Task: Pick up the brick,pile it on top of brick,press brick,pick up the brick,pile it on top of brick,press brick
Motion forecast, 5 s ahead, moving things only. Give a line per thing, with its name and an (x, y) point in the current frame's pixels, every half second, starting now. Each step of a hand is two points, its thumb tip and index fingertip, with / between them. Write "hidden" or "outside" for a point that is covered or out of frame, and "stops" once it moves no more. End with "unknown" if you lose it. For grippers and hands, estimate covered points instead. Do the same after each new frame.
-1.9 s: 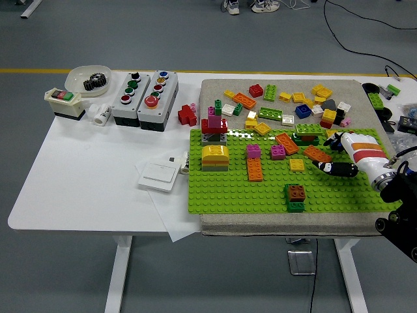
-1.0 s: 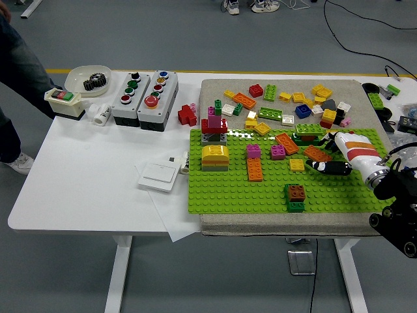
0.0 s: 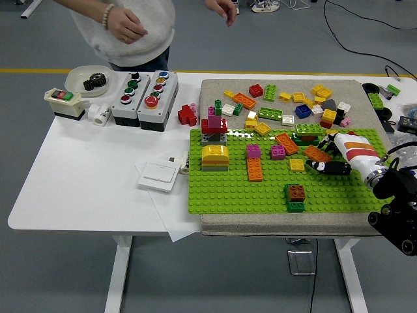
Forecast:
flat orange brick: (317, 155) (317, 155) (318, 156) (319, 157) (320, 157) (322, 157) (321, 158) (321, 156) (320, 155) (312, 165) (307, 182)
white robot hand: (306, 162)/(318, 147) (306, 162)/(319, 148) (306, 162)/(319, 149) (308, 161)/(320, 150) (310, 160)/(321, 151) (312, 159)/(322, 151) (312, 160)/(322, 151) (312, 159)/(321, 149) (311, 160)/(318, 148) (305, 171)/(309, 157) (298, 185)/(300, 172)
human hand with bracelet on the left: (143, 27)/(147, 33) (246, 30)/(252, 38) (284, 80)/(286, 91) (232, 80)/(232, 89) (184, 76)/(183, 82) (153, 68)/(150, 69) (149, 70)/(146, 69) stops
human hand with watch on the right: (224, 17)/(229, 26) (303, 52)/(315, 57) (328, 87)/(351, 99) (326, 87)/(349, 105) (326, 89)/(349, 106) (325, 90)/(348, 106) (324, 90)/(348, 106) (352, 104)/(369, 115) (375, 127)/(388, 134) (373, 117)/(383, 125) (353, 96)/(367, 110)

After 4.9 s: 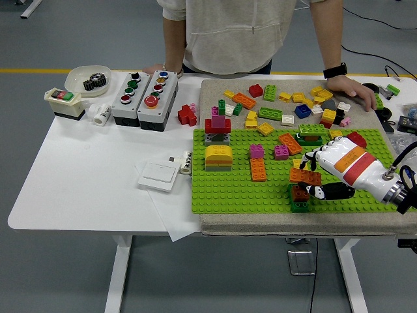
flat orange brick: (305, 177) (313, 202) (317, 202) (317, 202) (316, 202) (316, 202) (316, 202) (320, 200) (329, 192) (338, 176) (338, 176)
white robot hand: (298, 183)/(300, 169) (297, 192)/(301, 182) (296, 186)/(300, 173) (314, 178)/(318, 165) (341, 165)/(347, 150) (356, 158)/(364, 142) (355, 159)/(364, 143) (355, 161)/(363, 145) (354, 163)/(363, 147) (354, 162)/(362, 145) (341, 172)/(347, 153)
human hand with watch on the right: (354, 95)/(367, 110) (348, 102)/(367, 111) (348, 102)/(367, 111) (351, 98)/(366, 110) (323, 153)/(341, 167) (306, 184)/(322, 196) (304, 181)/(319, 186) (313, 181)/(326, 185) (338, 180)/(340, 191) (369, 157)/(371, 163) (355, 110)/(374, 124)

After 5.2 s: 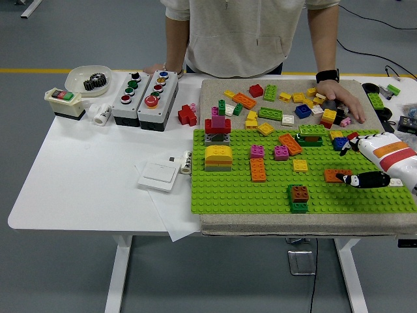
white robot hand: (336, 175)/(340, 155) (337, 192)/(338, 160) (335, 190)/(338, 160) (334, 188)/(341, 165) (334, 186)/(342, 167) (334, 184)/(343, 167) (335, 182)/(344, 167) (334, 182)/(344, 168) (334, 182)/(343, 168) (334, 182)/(343, 168) (337, 179)/(345, 167)
human hand with watch on the right: (332, 98)/(359, 121) (360, 102)/(362, 111) (366, 106)/(362, 111) (366, 106)/(362, 111) (366, 106)/(362, 111) (366, 106)/(362, 111) (363, 106)/(362, 114) (346, 108)/(358, 129) (344, 111)/(358, 133) (343, 111)/(359, 134) (342, 111)/(362, 134)

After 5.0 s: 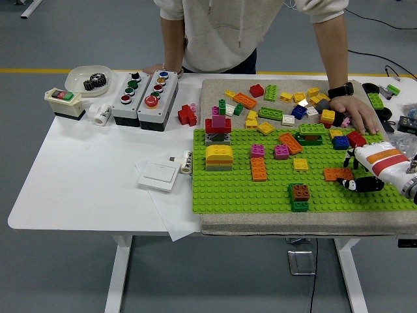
white robot hand: (337, 179)/(345, 167) (339, 178)/(346, 166) (335, 177)/(341, 164) (333, 182)/(337, 163) (333, 184)/(337, 165) stops

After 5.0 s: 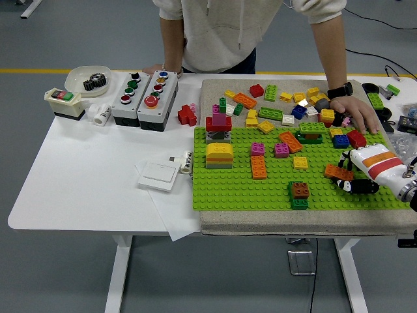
flat orange brick: (339, 173) (337, 167) (318, 170) (307, 175) (303, 180) (306, 184) stops
white robot hand: (331, 179)/(339, 167) (329, 173)/(338, 161) (312, 177)/(317, 163) (302, 183)/(304, 168) (298, 188)/(300, 172) (300, 192)/(302, 176) stops

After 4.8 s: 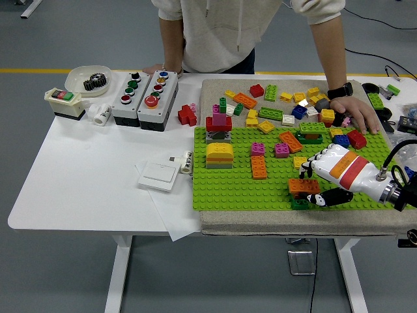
white robot hand: (298, 194)/(301, 179) (299, 195)/(302, 179) (300, 196)/(302, 179) (302, 198)/(301, 179) (302, 199)/(300, 179) (303, 200)/(295, 172) (299, 198)/(288, 157) (298, 188)/(291, 138) (305, 172)/(306, 121) (313, 181)/(314, 143) (306, 207)/(305, 171)

